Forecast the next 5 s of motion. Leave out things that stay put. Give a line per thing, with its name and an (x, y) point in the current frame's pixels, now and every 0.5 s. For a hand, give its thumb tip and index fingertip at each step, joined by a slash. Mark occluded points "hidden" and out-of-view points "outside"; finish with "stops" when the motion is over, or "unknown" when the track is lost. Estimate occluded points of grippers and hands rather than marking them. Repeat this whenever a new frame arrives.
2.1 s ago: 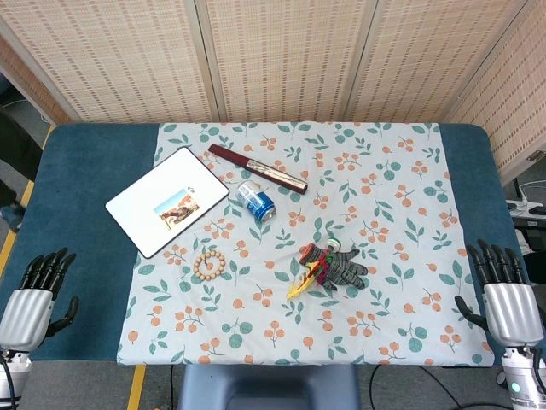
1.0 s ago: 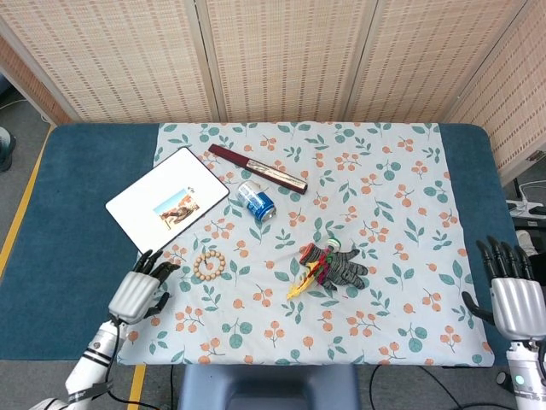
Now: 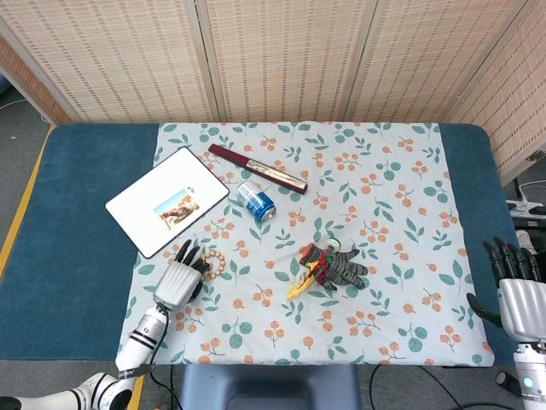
wooden bead bracelet: (209, 265) (207, 265) (196, 264) (170, 245) (142, 213) (149, 208) (158, 217) (162, 223) stops
left robot hand: (201, 283)/(210, 266) (202, 280)/(209, 268) (194, 273)/(198, 262) (170, 249)/(172, 237) (144, 220)/(146, 211) (151, 214)/(157, 214) (154, 215)/(165, 228) (154, 216)/(166, 235) (157, 218)/(169, 236) stops
right robot hand: (468, 295)/(485, 243) (469, 296)/(485, 244) (468, 297)/(484, 244) (467, 298)/(482, 245) (462, 299)/(476, 247) (458, 301)/(471, 249) (456, 302)/(468, 249) (457, 300)/(470, 249) stops

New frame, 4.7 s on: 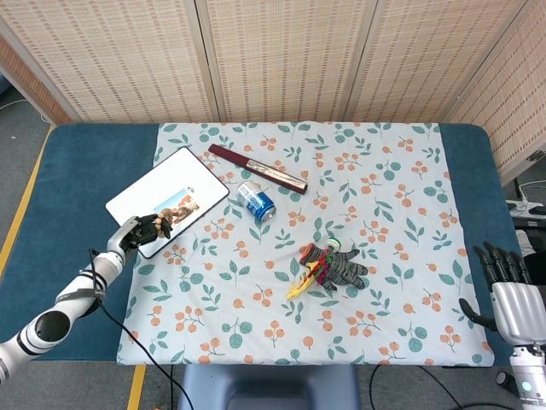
wooden bead bracelet: (163, 225) (165, 226) (171, 230) (171, 231) (175, 236) (177, 241) (176, 239) (174, 239) (175, 239) (172, 241) (192, 275)
left robot hand: (160, 217)/(169, 235) (158, 216)/(171, 237) (165, 225)/(173, 243) (165, 225)/(174, 244) (170, 230)/(176, 247) (172, 235)/(178, 250) (173, 235)/(178, 250) (167, 230)/(178, 251) (169, 235)/(179, 253) (165, 243)/(174, 254) (179, 275)/(191, 274)

